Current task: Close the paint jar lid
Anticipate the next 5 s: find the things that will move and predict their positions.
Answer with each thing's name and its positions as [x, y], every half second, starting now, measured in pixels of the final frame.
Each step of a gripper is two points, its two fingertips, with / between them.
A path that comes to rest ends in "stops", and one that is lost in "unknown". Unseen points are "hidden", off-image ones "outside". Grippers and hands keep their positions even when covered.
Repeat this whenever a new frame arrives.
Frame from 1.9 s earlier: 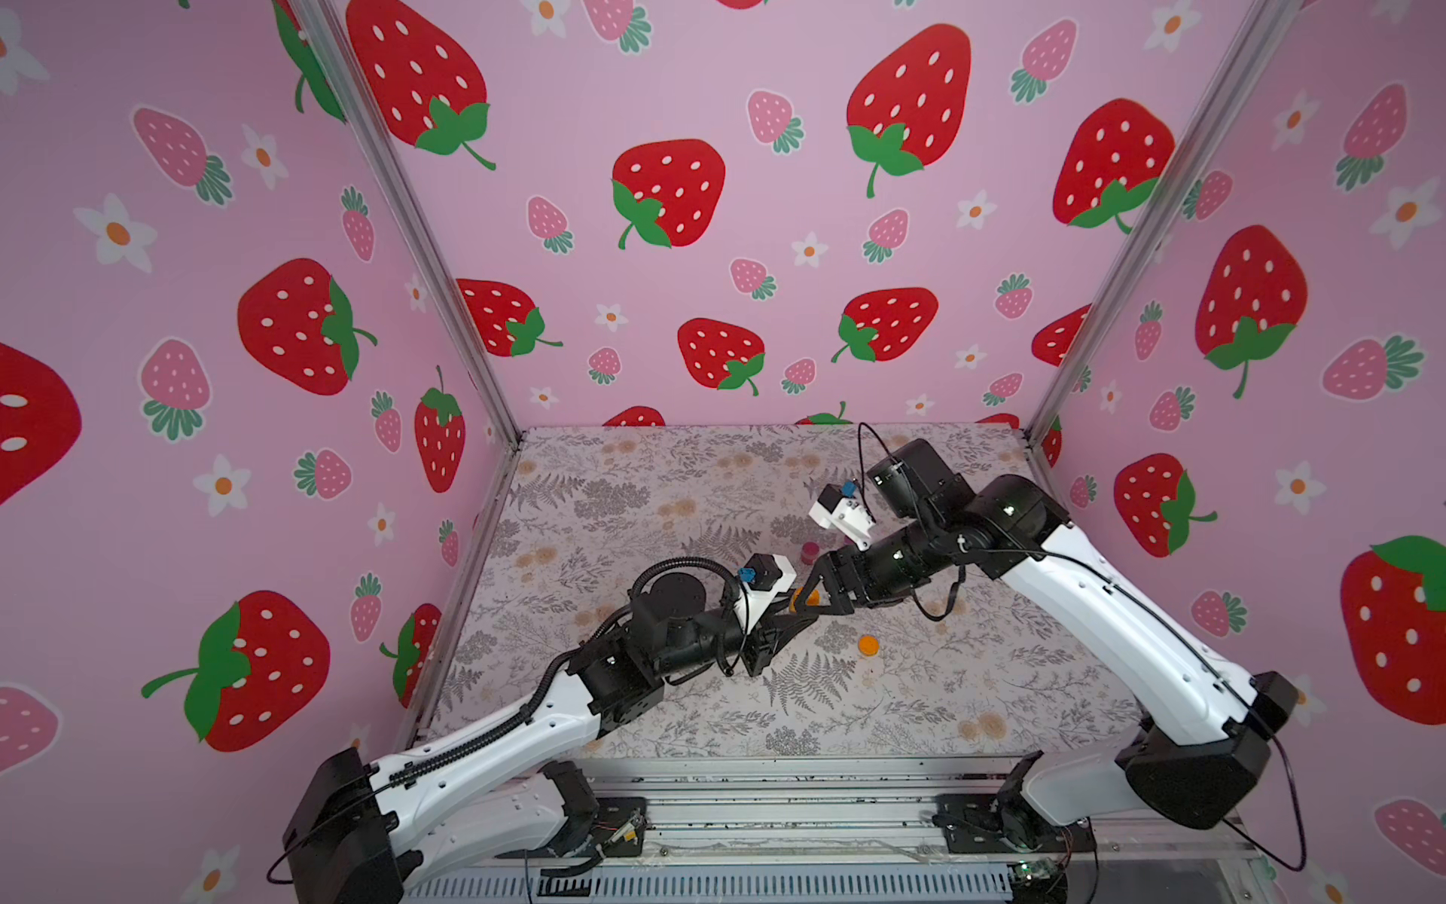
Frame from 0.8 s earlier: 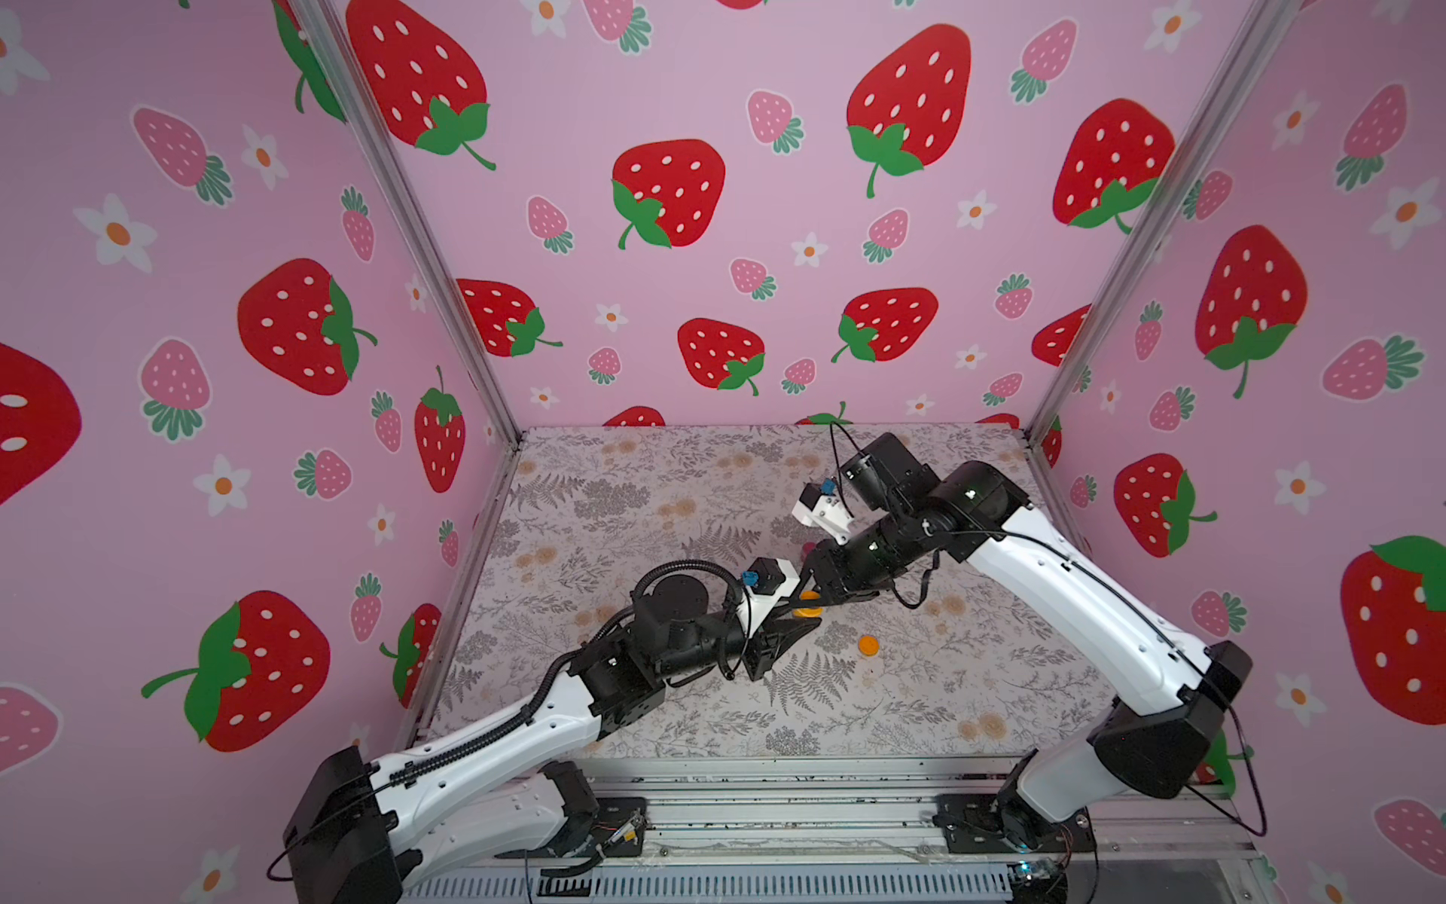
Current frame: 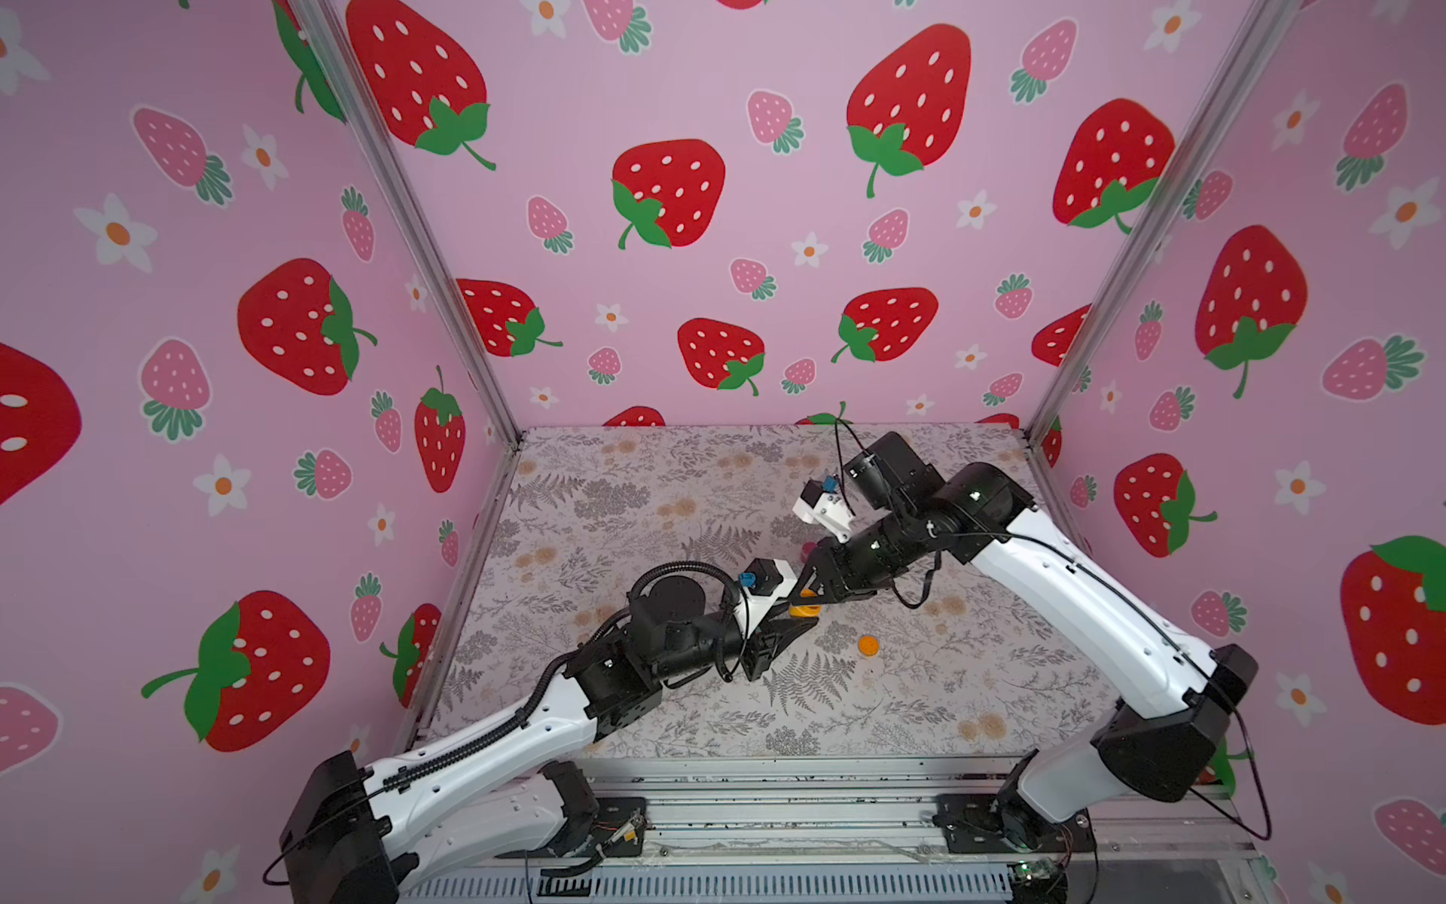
orange paint jar: [804, 606] [798, 606] [794, 606] [791, 603] [785, 590] stops
orange jar lid: [868, 644] [868, 644] [868, 644] [868, 644] [868, 644] [868, 644] [868, 644] [868, 644] [870, 646] [860, 617] [858, 576]
robot's left gripper: [805, 600]/[816, 620] [800, 600]/[811, 620] [794, 598]/[808, 622] [791, 597]/[804, 619] [790, 598]/[802, 618] [786, 573]/[797, 592] stops
robot's right gripper: [792, 600]/[807, 599] [788, 598]/[801, 599] [784, 598]/[796, 598] [784, 596]/[794, 597] [783, 595]/[804, 596] [857, 588]/[898, 593] [862, 641]/[902, 639] [872, 656]/[904, 652] [876, 656]/[900, 652] [875, 648]/[895, 646] [858, 557]/[872, 559]

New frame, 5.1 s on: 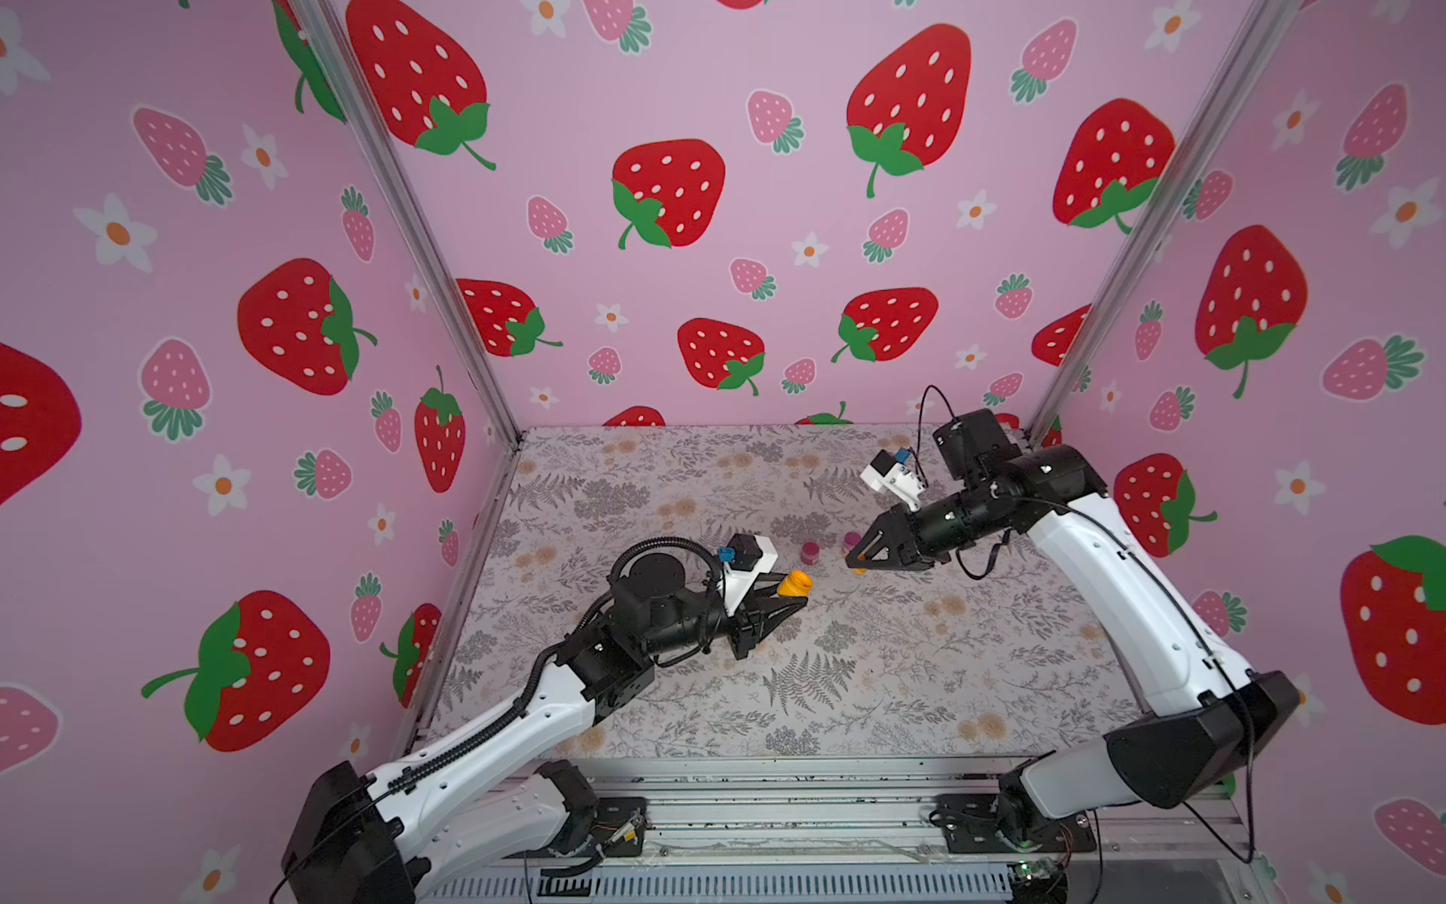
orange paint jar: [793, 585] [807, 594] [809, 597] [809, 601] [807, 603] [804, 620] [800, 638] [794, 644] [787, 624] [784, 603] [805, 582]
orange jar lid: [859, 565] [841, 574] [830, 585] [823, 592] [820, 596] [816, 613] [810, 632] [802, 638] [793, 617] hidden [813, 576]
robot's left gripper: [796, 583]/[806, 602] [809, 592]/[818, 611] [812, 595]/[820, 614] [813, 597]/[821, 616] [812, 601]/[821, 621] [810, 615]/[819, 634] [808, 638]/[815, 657] [804, 649]/[811, 668] [788, 615]/[799, 632] [783, 594]/[795, 612] [804, 581]/[816, 598]
robot's right gripper: [850, 561]/[862, 563] [834, 577]/[843, 580] [826, 587]/[835, 589] [820, 591]/[829, 593] [816, 596]/[825, 598] [812, 611]/[821, 611] [808, 638]/[815, 634] [805, 651]/[809, 644] [782, 617]/[796, 616] [762, 607]/[787, 611] [790, 589]/[825, 596]

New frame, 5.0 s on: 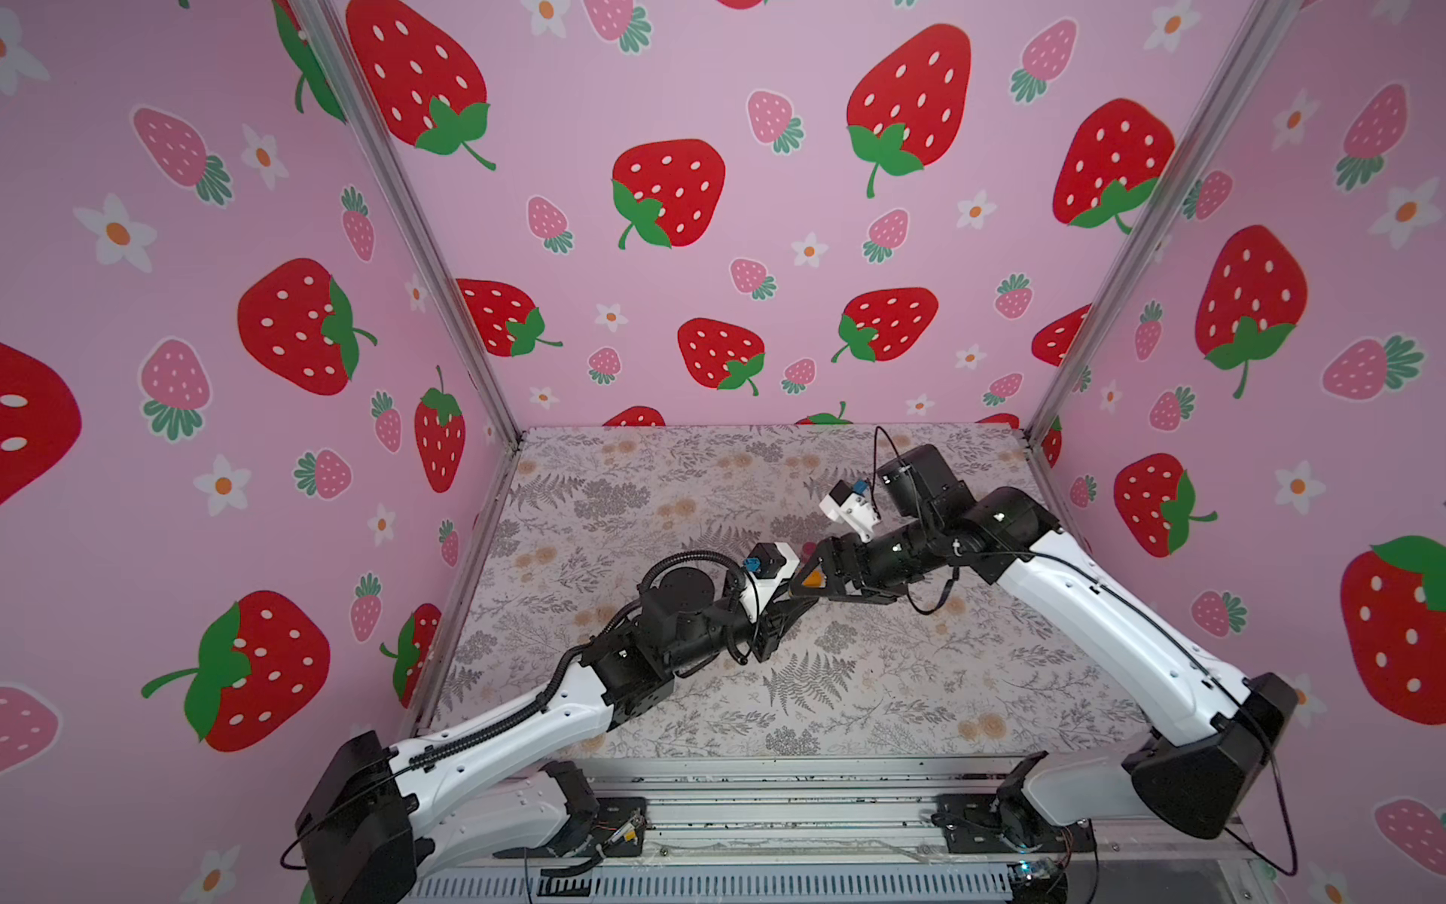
robot's left gripper: [804, 580]/[817, 598] [819, 573]/[830, 589] [828, 560]/[838, 577] [829, 557]/[839, 576] [828, 557]/[839, 575] [827, 557]/[838, 575] [826, 557]/[838, 575] [819, 564]/[829, 581] [824, 574]/[832, 592] stops
robot's right gripper: [794, 587]/[829, 594] [843, 590]/[869, 574] [843, 533]/[855, 542] [834, 525]/[840, 553] [819, 546]/[825, 568] [817, 551]/[822, 566] [817, 551]/[822, 564] [836, 555]/[854, 558] [846, 578]/[860, 547] [817, 586]/[826, 556] [818, 580]/[824, 562]

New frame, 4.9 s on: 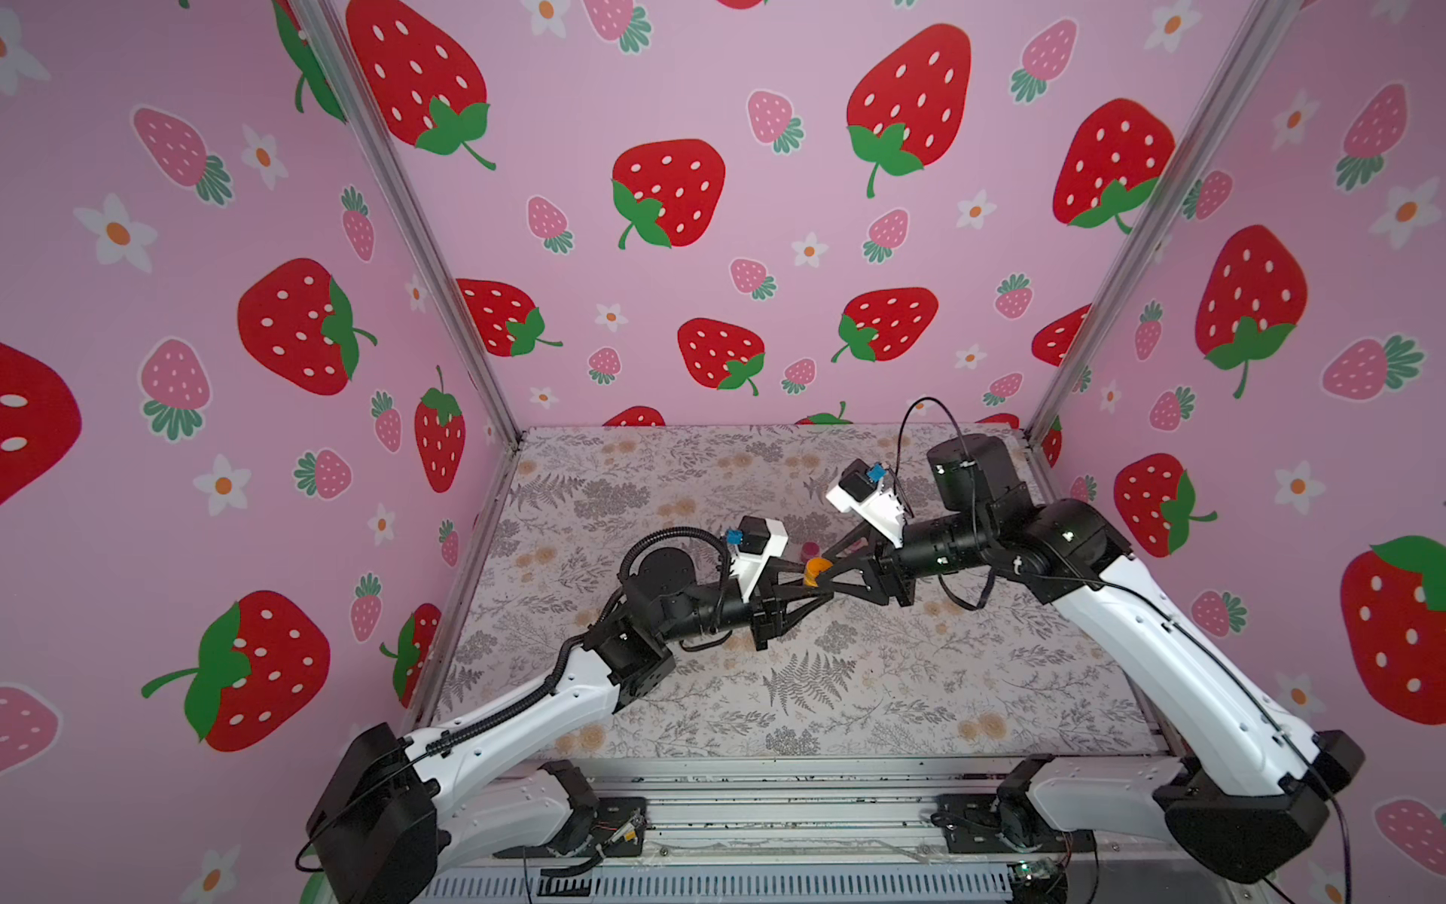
orange paint jar: [816, 572] [806, 561] [794, 541] [800, 553] [801, 560] [802, 567] [797, 565] [789, 552] [782, 538] [781, 557] [791, 585]
orange jar lid: [818, 565] [808, 555] [798, 533] [800, 544] [802, 552] [803, 560] [800, 559] [797, 545] [795, 531] [820, 537] [819, 565]
robot's left gripper: [824, 576]/[832, 593] [810, 563]/[822, 579] [801, 537]/[816, 549] [808, 559]/[818, 577] [811, 574]/[820, 593] [811, 574]/[820, 593] [804, 565]/[815, 580] [788, 527]/[804, 538] [784, 536]/[799, 549] [783, 546]/[797, 561] [798, 582]/[809, 601]
robot's right gripper: [818, 582]/[825, 561] [801, 570]/[811, 555] [779, 549]/[817, 529] [831, 549]/[862, 512] [808, 580]/[817, 545] [806, 582]/[810, 560] [795, 574]/[805, 558] [782, 536]/[799, 527] [790, 547]/[807, 536] [817, 548]/[833, 537] [813, 578]/[823, 566]

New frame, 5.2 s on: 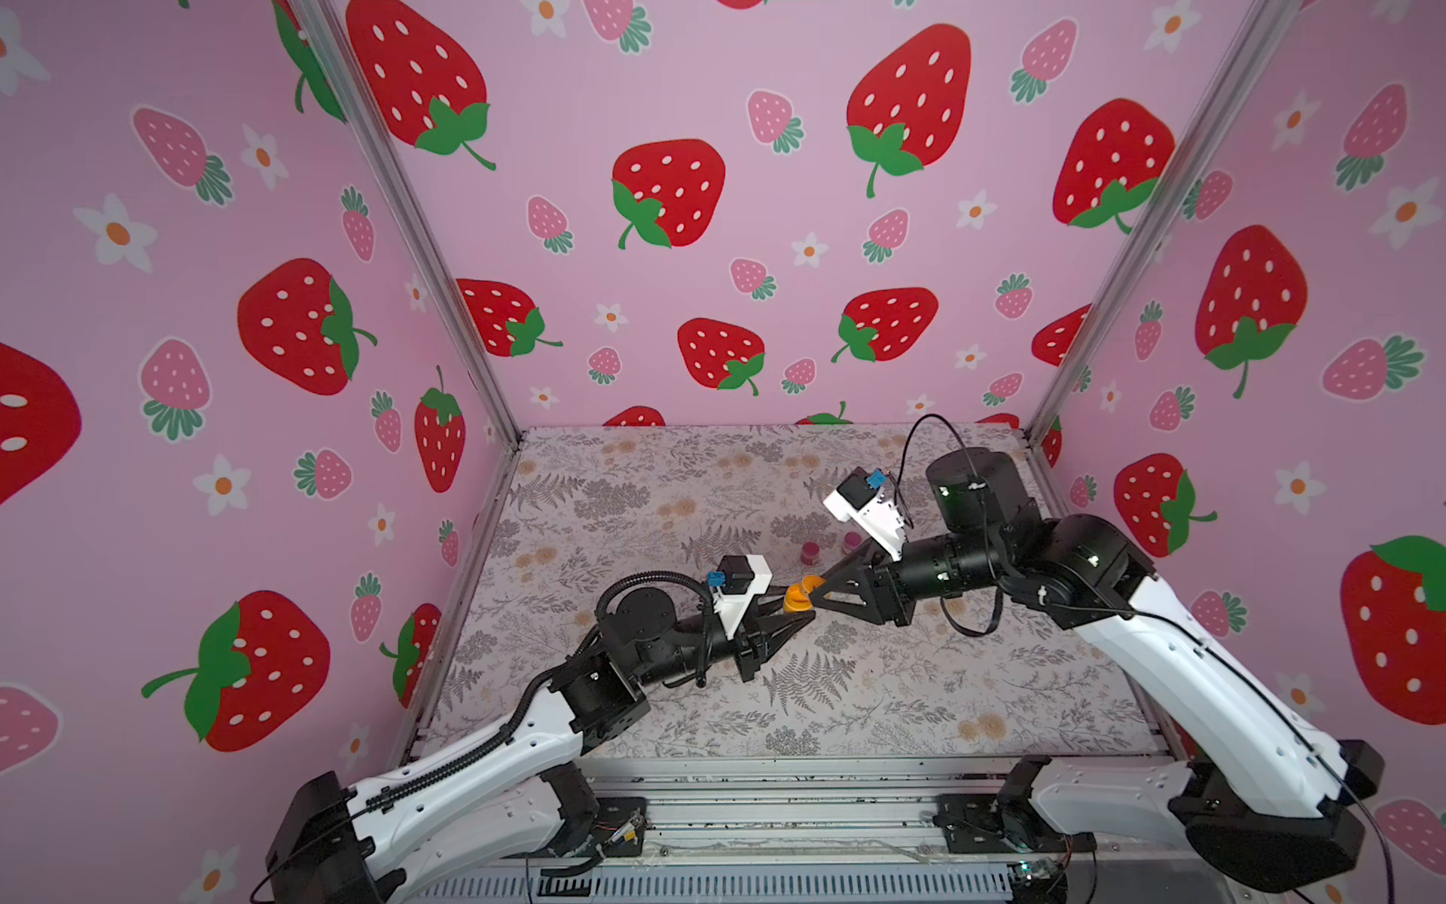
robot's right gripper: [814, 597]/[822, 583] [813, 607]/[821, 592] [809, 612]/[817, 598] [815, 621]/[821, 604] [815, 622]/[821, 604] [801, 627]/[805, 608] [822, 616]/[827, 599] [835, 625]/[844, 609] [839, 584]/[857, 553] [808, 593]/[825, 567] [804, 604]/[818, 581]

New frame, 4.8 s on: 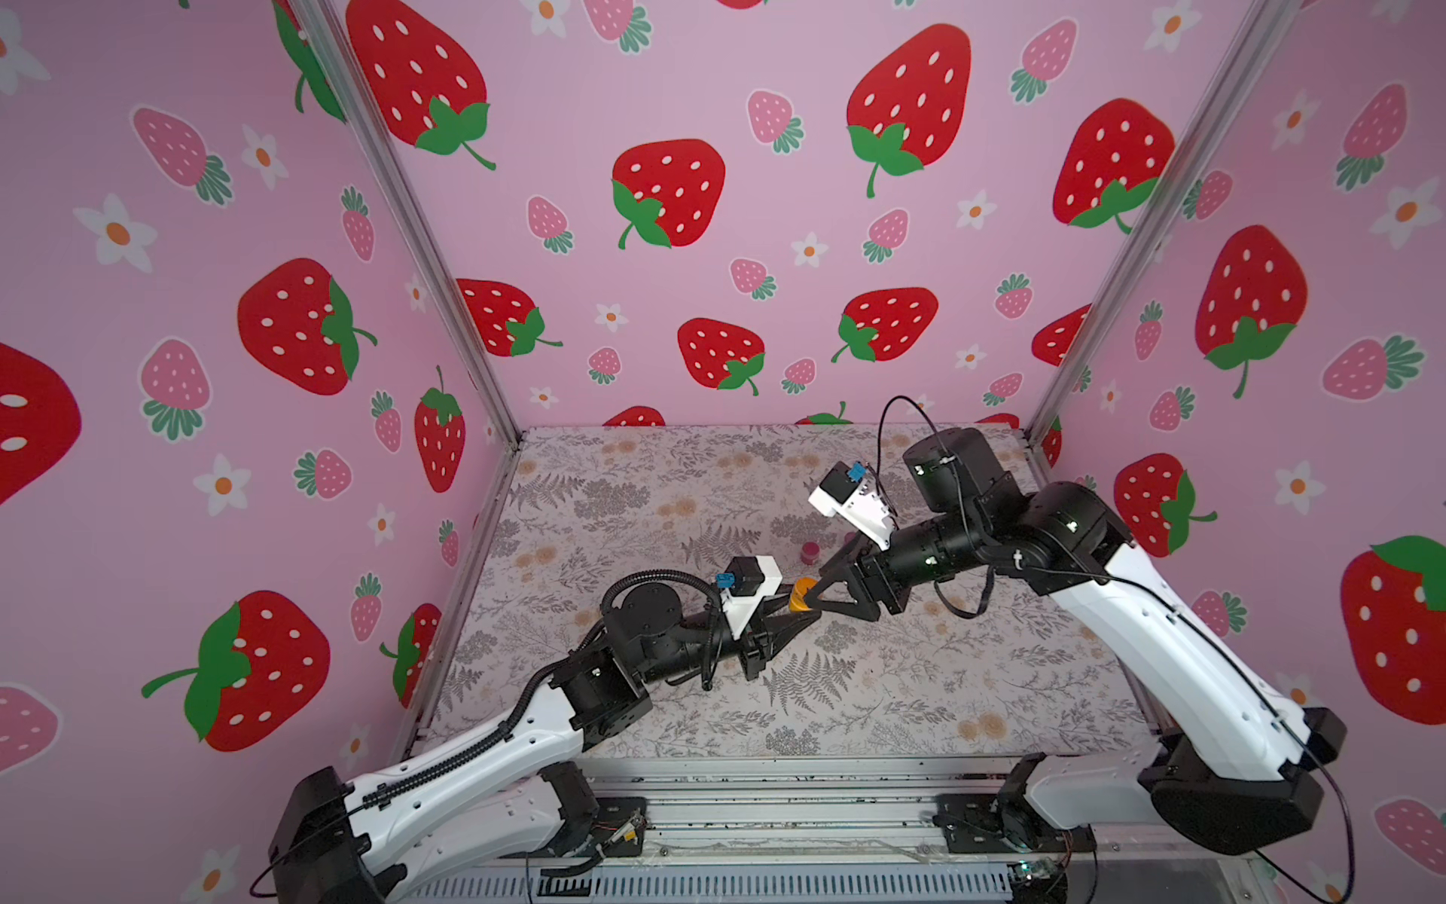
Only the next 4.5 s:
orange paint jar: [800, 597] [802, 599] [800, 605] [798, 621] [793, 637] [777, 621] [768, 609] [759, 597] [763, 587] [773, 584]
orange jar lid: [804, 590] [806, 593] [805, 599] [802, 615] [798, 631] [780, 615] [772, 602] [764, 590] [766, 579] [773, 574]
robot's left gripper: [809, 593]/[820, 614] [810, 594]/[820, 615] [810, 599]/[820, 620] [806, 616]/[815, 637] [800, 631]/[808, 653] [782, 615]/[793, 636] [759, 584]/[773, 602] [761, 579]/[776, 598] [767, 579]/[781, 597] [777, 577]/[791, 594]
robot's right gripper: [808, 600]/[822, 575] [804, 603]/[814, 585] [805, 609]/[812, 593] [804, 631]/[808, 613] [801, 649]/[801, 630] [789, 647]/[795, 628] [760, 612]/[775, 599] [754, 605]/[790, 584] [805, 589]/[835, 579] [781, 565]/[789, 580]

